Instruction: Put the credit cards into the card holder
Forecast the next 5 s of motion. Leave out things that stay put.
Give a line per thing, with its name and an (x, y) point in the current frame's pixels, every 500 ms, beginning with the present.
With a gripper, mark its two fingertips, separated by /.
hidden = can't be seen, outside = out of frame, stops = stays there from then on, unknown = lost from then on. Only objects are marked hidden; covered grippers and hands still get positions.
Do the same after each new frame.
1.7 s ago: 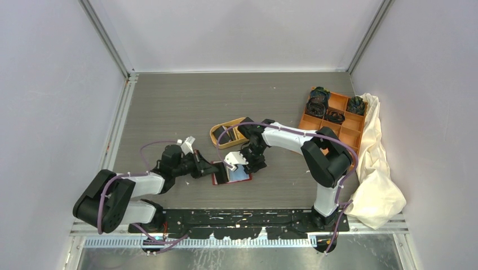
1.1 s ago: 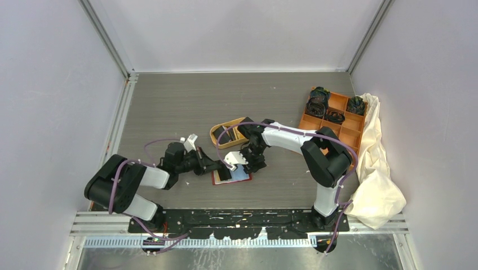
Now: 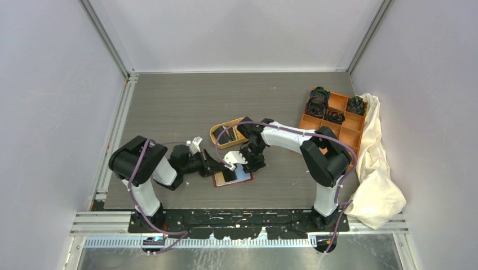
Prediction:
black credit card: (229, 172) (229, 172) (231, 173) (232, 173) (232, 173) (233, 173) (233, 173) (234, 173) (238, 172) stops
robot's right gripper: (254, 172)/(247, 163) (254, 172)/(247, 163) (253, 172)/(247, 163) (254, 174)/(247, 163) (256, 172)/(248, 157) (231, 175)/(231, 174) (223, 182)/(222, 181) (225, 176)/(225, 176) (230, 171)/(230, 171) (236, 166)/(236, 166) (238, 164)/(238, 162)

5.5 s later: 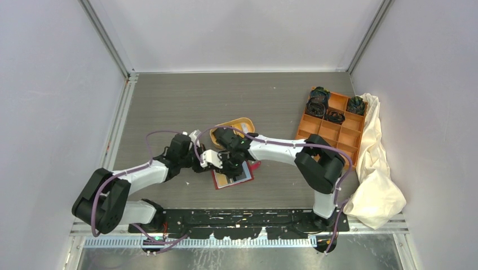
black credit card: (239, 172) (240, 171) (240, 171) (240, 170) (240, 170) (240, 170) (240, 170) (237, 170) (233, 171) (229, 173) (226, 174)
robot's right gripper: (230, 177)/(229, 175) (233, 174)/(232, 172) (237, 164)/(237, 157) (241, 161)/(246, 157) (240, 163)/(245, 162) (240, 164)/(246, 163) (240, 164)/(246, 163) (236, 163)/(241, 163) (232, 162)/(236, 163) (226, 170)/(230, 171) (225, 174)/(229, 174)

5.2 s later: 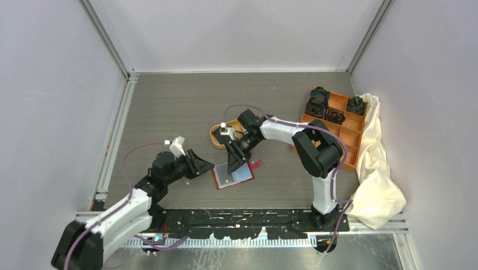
yellow oval tray: (232, 133) (232, 133) (232, 133) (232, 133) (230, 134) (228, 135) (224, 136) stops
black credit card: (232, 134) (232, 134) (232, 134) (232, 134) (230, 134) (228, 135) (225, 136) stops
robot's left gripper: (209, 166)/(213, 165) (194, 160)/(205, 159) (193, 135)/(208, 138) (186, 147)/(198, 151) stops
robot's right gripper: (228, 173)/(233, 170) (229, 131)/(239, 120) (223, 134)/(232, 131) (222, 136)/(229, 134) (216, 136)/(221, 136) (214, 135)/(218, 136) (212, 135)/(218, 137) (211, 136)/(215, 138) (218, 136)/(224, 137) (220, 136)/(226, 136) (216, 136)/(221, 137)

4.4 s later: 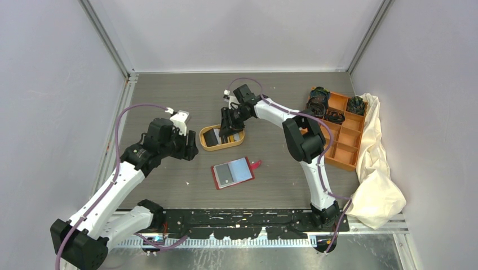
black credit card: (223, 137) (223, 137) (222, 137) (222, 137) (222, 137) (223, 137) (225, 135) (227, 132) (232, 126) (236, 120) (237, 127)
robot's left gripper: (186, 147)/(198, 151) (186, 147)/(198, 151) (186, 147)/(198, 151) (186, 147)/(198, 151) (186, 147)/(198, 151) (186, 147)/(198, 151) (186, 147)/(198, 151) (186, 147)/(198, 151) (186, 147)/(198, 151) (191, 148)/(204, 152) (216, 155)/(223, 155)
robot's right gripper: (220, 136)/(226, 136) (217, 136)/(223, 136) (211, 134)/(215, 136) (208, 139)/(215, 141) (210, 138)/(216, 140) (214, 135)/(219, 137) (218, 134)/(222, 136) (223, 134)/(227, 136) (231, 130)/(231, 130) (237, 121)/(238, 121) (240, 131)/(240, 131)

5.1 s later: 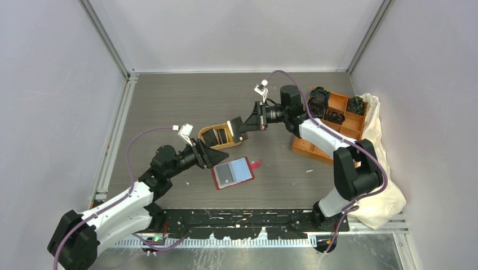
black credit card: (237, 128) (228, 136) (229, 145) (233, 157) (235, 162) (240, 159) (239, 162) (237, 167) (238, 168) (238, 170) (238, 172)
robot's left gripper: (221, 152)/(227, 153) (228, 144)/(231, 144) (230, 151)/(231, 151) (233, 165)/(234, 165) (234, 167)/(234, 167) (221, 162)/(227, 165) (209, 171)/(217, 170) (208, 179)/(216, 177) (212, 177)/(217, 175) (215, 175)/(217, 175) (216, 175)/(217, 174)
robot's right gripper: (238, 130)/(238, 130) (230, 138)/(230, 137) (236, 145)/(237, 142) (240, 152)/(239, 147) (236, 155)/(236, 154) (241, 153)/(241, 153) (240, 155)/(240, 155) (239, 160)/(239, 160) (240, 161)/(240, 161) (239, 164)/(239, 164) (240, 165)/(240, 165)

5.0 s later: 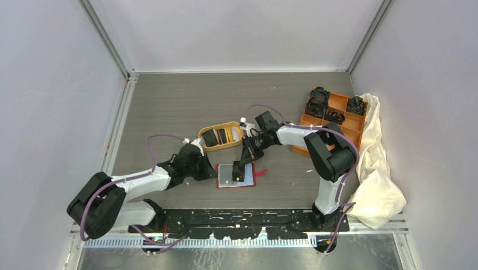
robot's left gripper: (216, 175)/(217, 174) (214, 173)/(219, 172) (216, 178)/(221, 178) (216, 178)/(220, 177) (217, 177)/(221, 177) (216, 176)/(222, 176) (227, 174)/(232, 175) (247, 177)/(250, 178) (246, 175)/(250, 177) (242, 175)/(247, 177) (235, 174)/(240, 176)

